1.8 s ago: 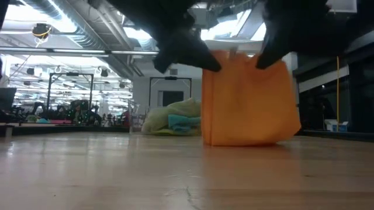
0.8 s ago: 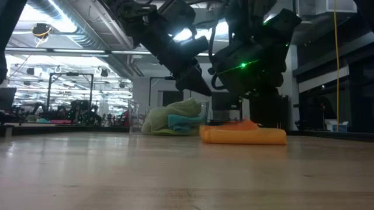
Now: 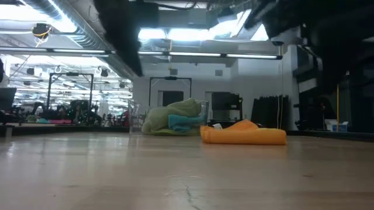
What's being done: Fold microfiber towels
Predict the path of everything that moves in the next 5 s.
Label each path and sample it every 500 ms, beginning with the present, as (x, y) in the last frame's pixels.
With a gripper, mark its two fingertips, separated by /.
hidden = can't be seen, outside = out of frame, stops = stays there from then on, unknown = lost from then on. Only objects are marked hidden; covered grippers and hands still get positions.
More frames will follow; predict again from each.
orange microfiber towel: (243, 134) (243, 134) (243, 134) (243, 134) (243, 134) (243, 134) (249, 135) (254, 134) (241, 126) (232, 121) (232, 127)
robot's left gripper: (141, 76)/(141, 73) (183, 87)/(182, 87) (213, 120)/(214, 125) (214, 117)/(215, 124) (215, 122)/(215, 130) (215, 135)/(217, 143) (213, 140)/(214, 142) (200, 137)/(200, 137) (205, 77)/(205, 77) (203, 104)/(203, 104) (199, 105)/(201, 107)
robot's right gripper: (335, 93)/(328, 88) (291, 89)/(286, 80) (303, 128)/(296, 116) (288, 126)/(283, 113) (278, 136)/(272, 116) (275, 150)/(271, 134) (271, 149)/(271, 146) (290, 119)/(289, 118) (273, 105)/(273, 105) (251, 104)/(251, 103) (268, 127)/(269, 121)

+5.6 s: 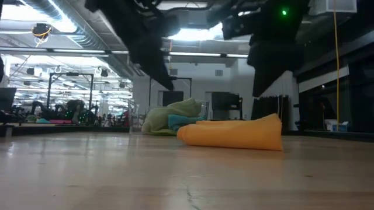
orange microfiber towel: (233, 134) (233, 134) (233, 134) (233, 134) (232, 134) (225, 132) (209, 116) (191, 96) (177, 82) (176, 90) (175, 98)
robot's left gripper: (172, 89)/(173, 89) (138, 66)/(138, 64) (104, 48)/(106, 47) (104, 45)/(106, 44) (99, 56)/(100, 57) (104, 56)/(106, 56) (107, 55)/(109, 55) stops
robot's right gripper: (258, 97)/(259, 91) (242, 95)/(239, 92) (215, 95)/(220, 94) (222, 150)/(222, 135) (228, 159)/(233, 144) (222, 156)/(223, 154) (213, 109)/(214, 108) (187, 62)/(188, 61) (174, 87)/(174, 86) (169, 108)/(169, 107) (175, 102)/(176, 99)

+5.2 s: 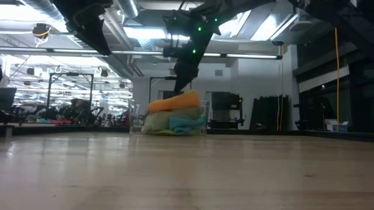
orange microfiber towel: (175, 101) (175, 101) (175, 101) (175, 101) (173, 105) (169, 109) (165, 108) (161, 107) (159, 111) stops
clear plastic bin: (168, 118) (168, 118) (168, 118) (168, 118) (168, 118) (167, 118) (162, 117) (158, 117) (155, 117) stops
pale green towel: (169, 119) (169, 119) (169, 119) (169, 119) (168, 120) (164, 122) (161, 121) (157, 121) (154, 123) stops
blue towel: (186, 125) (186, 125) (186, 125) (186, 125) (186, 125) (183, 125) (178, 125) (174, 125) (170, 126) stops
yellow-green towel: (172, 132) (172, 132) (172, 132) (172, 132) (172, 133) (170, 133) (165, 133) (160, 132) (157, 132) stops
robot's left gripper: (107, 55)/(109, 55) (106, 56)/(108, 56) (105, 34)/(107, 31) (164, 51)/(168, 48) (201, 98)/(204, 97) (188, 122)/(192, 121) (190, 116)/(194, 115) (183, 77)/(186, 75) (168, 130)/(172, 131) (177, 96)/(181, 95) (160, 54)/(162, 50)
robot's right gripper: (175, 94)/(176, 91) (200, 70)/(204, 71) (230, 41)/(231, 41) (267, 26)/(270, 33) (275, 28)/(276, 37) (279, 34)/(280, 42) (279, 33)/(280, 42) (279, 33)/(280, 42) (279, 33)/(280, 43) (279, 34)/(280, 43) (268, 29)/(271, 37)

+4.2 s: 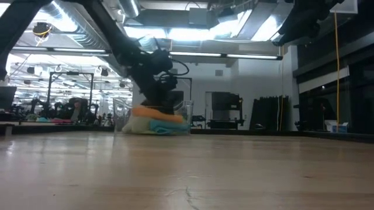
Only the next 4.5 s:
robot's left gripper: (170, 124)/(174, 124) (173, 80)/(177, 78) (149, 48)/(150, 44) (130, 60)/(130, 55) (128, 69)/(128, 64) stops
robot's right gripper: (279, 33)/(280, 43) (279, 33)/(280, 42) (265, 14)/(263, 26) (282, 49)/(277, 57) (281, 68)/(278, 68) stops

